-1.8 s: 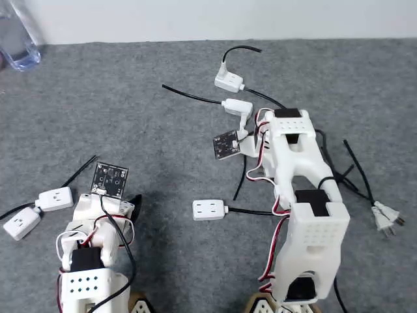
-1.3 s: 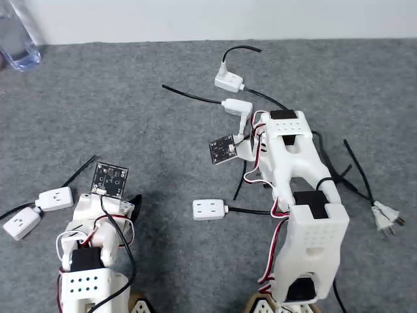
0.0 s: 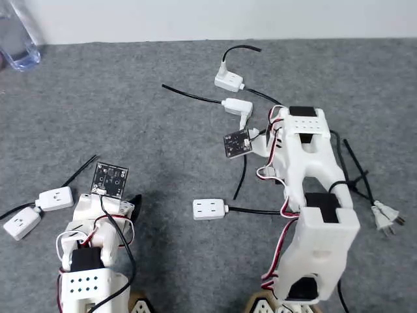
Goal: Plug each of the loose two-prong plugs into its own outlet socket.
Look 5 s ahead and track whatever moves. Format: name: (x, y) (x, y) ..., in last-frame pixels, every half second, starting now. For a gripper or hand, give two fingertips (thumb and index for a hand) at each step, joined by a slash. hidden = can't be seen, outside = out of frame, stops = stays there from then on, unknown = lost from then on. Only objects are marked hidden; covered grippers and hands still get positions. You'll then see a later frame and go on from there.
left gripper: (139, 195)/(124, 198) (139, 195)/(124, 198) (139, 195)/(124, 198) (139, 195)/(124, 198) (139, 195)/(124, 198) (144, 188)/(125, 194) (153, 177)/(128, 187) (161, 166)/(130, 180) (185, 166)/(149, 174) (210, 172)/(170, 169) (202, 174)/(164, 167)
right gripper: (279, 183)/(285, 166) (277, 185)/(283, 167) (276, 186)/(281, 168) (275, 184)/(279, 170) (273, 185)/(277, 173) (263, 188)/(268, 176) (249, 190)/(254, 179) (234, 192)/(241, 182) (223, 191)/(231, 182) (214, 191)/(223, 181) (205, 194)/(214, 184)

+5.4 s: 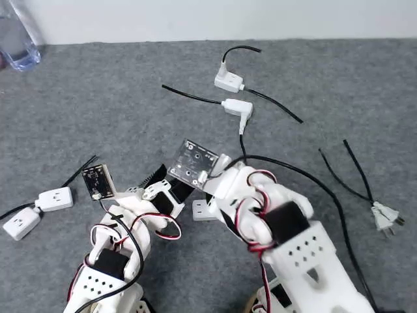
left gripper: (200, 173)/(164, 164) (203, 173)/(167, 163) (203, 172)/(166, 162) (202, 171)/(166, 161) (202, 171)/(166, 162) (176, 147)/(137, 157) (118, 155)/(76, 182) (89, 178)/(57, 203) (88, 182)/(57, 206) stops
right gripper: (208, 196)/(216, 186) (209, 198)/(216, 188) (207, 196)/(215, 186) (206, 194)/(214, 185) (208, 198)/(216, 188) (205, 192)/(213, 183) (206, 195)/(212, 185) (209, 203)/(212, 191) (209, 208)/(211, 196) (208, 211)/(210, 199) (209, 211)/(210, 200)

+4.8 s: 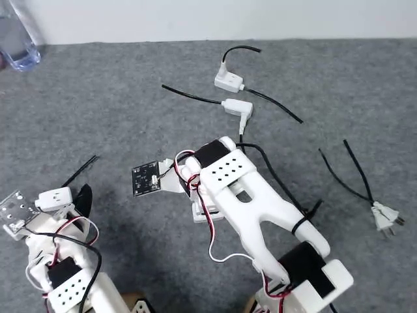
left gripper: (87, 184)/(56, 208) (87, 184)/(56, 208) (87, 184)/(56, 208) (87, 184)/(56, 208) (96, 178)/(68, 202) (121, 153)/(101, 179) (138, 142)/(122, 166) (142, 144)/(127, 165) (144, 142)/(128, 164) (145, 139)/(129, 162) (145, 136)/(129, 161)
right gripper: (208, 211)/(210, 200) (209, 212)/(210, 200) (209, 211)/(210, 198) (210, 208)/(210, 196) (211, 200)/(212, 188) (202, 186)/(205, 175) (189, 180)/(194, 169) (179, 177)/(186, 166) (176, 174)/(182, 163) (175, 172)/(181, 161) (174, 170)/(181, 159)

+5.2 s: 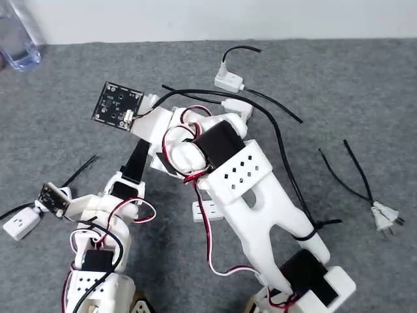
left gripper: (145, 135)/(129, 160) (147, 136)/(130, 161) (140, 135)/(123, 161) (125, 136)/(104, 166) (112, 156)/(81, 184) (93, 186)/(63, 209) stops
right gripper: (174, 169)/(180, 158) (174, 169)/(181, 158) (175, 169)/(181, 158) (187, 177)/(192, 166) (208, 196)/(210, 184) (209, 206)/(209, 194) (208, 207)/(208, 194) (206, 209)/(206, 197) (202, 218)/(201, 204) stops

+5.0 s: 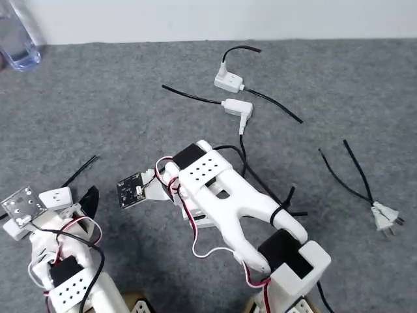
white two-prong plug with black cord: hidden hidden hidden hidden hidden (223, 68) (216, 81) (214, 92) stops
white outlet socket with black cord: (205, 217) (208, 217) (214, 213) (220, 206) hidden (235, 62) (227, 77) (223, 89) stops
right gripper: (200, 218)/(199, 204) (207, 229)/(204, 205) (214, 224)/(211, 202) (225, 186)/(226, 167) (235, 108)/(245, 97) (233, 72)/(247, 58) (232, 73)/(251, 52) (237, 79)/(264, 56) (248, 106)/(282, 86) (262, 153)/(300, 140) (263, 196)/(295, 183)
human hand: outside outside outside outside (270, 312)/(252, 276) (268, 308)/(249, 280) (267, 309)/(248, 289) (277, 312)/(262, 306) outside outside outside

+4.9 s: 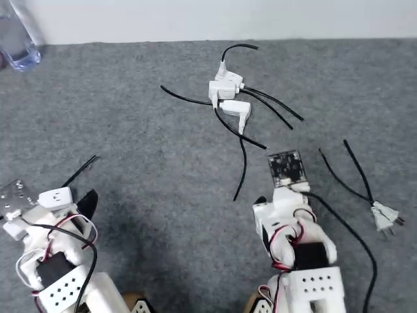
white outlet socket with black cord: (55, 200) (55, 200) (55, 200) (55, 200) (55, 200) (55, 197) (56, 199) (74, 206) (121, 207) hidden (192, 196)
left gripper: (94, 190)/(66, 208) (70, 189)/(45, 196) (59, 226)/(35, 200) (65, 230)/(47, 195) (64, 225)/(51, 193) (61, 216)/(51, 189) (58, 212)/(52, 189) (72, 220)/(68, 195) (113, 221)/(115, 195) (162, 217)/(158, 194) (188, 211)/(177, 190)
right gripper: (262, 196)/(293, 183) (267, 192)/(304, 184) (268, 191)/(306, 183) (266, 193)/(305, 182) (265, 194)/(303, 181) (263, 195)/(300, 180) (261, 195)/(298, 180) (261, 195)/(298, 180) (261, 195)/(298, 180) (264, 194)/(302, 180) (267, 193)/(305, 181)

